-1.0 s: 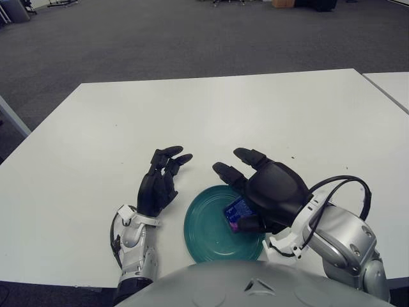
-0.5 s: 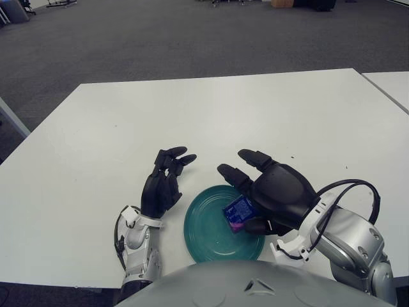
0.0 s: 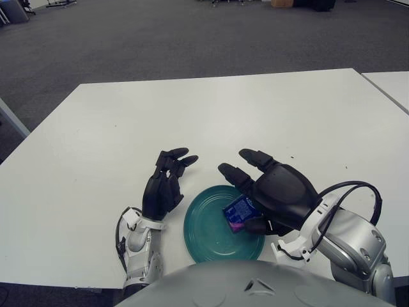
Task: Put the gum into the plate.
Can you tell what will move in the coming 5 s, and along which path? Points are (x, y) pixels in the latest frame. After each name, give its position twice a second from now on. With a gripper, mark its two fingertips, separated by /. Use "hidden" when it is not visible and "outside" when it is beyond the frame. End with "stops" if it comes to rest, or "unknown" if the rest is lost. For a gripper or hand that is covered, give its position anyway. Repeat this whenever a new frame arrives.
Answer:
left gripper: (173, 175)/(188, 150) (172, 176)/(187, 150) (171, 176)/(185, 150) (166, 174)/(179, 149) (163, 172)/(175, 151) (161, 173)/(173, 152) (159, 174)/(171, 152) (158, 176)/(170, 154) stops
right gripper: (245, 225)/(219, 167) (244, 225)/(218, 167) (240, 204)/(219, 152) (244, 160)/(239, 127) (259, 156)/(257, 130) (294, 148)/(288, 128) (330, 139)/(319, 126) (336, 143)/(327, 130) (323, 154)/(320, 138) (311, 164)/(313, 146) (305, 158)/(312, 144)

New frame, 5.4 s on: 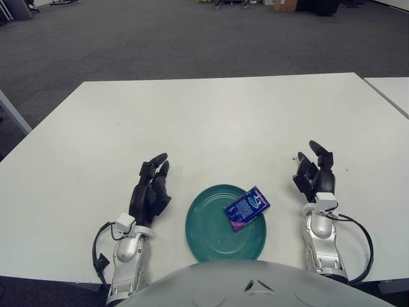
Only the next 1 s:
right gripper: (300, 153)/(311, 141) (287, 155)/(299, 139) (274, 157)/(288, 137)

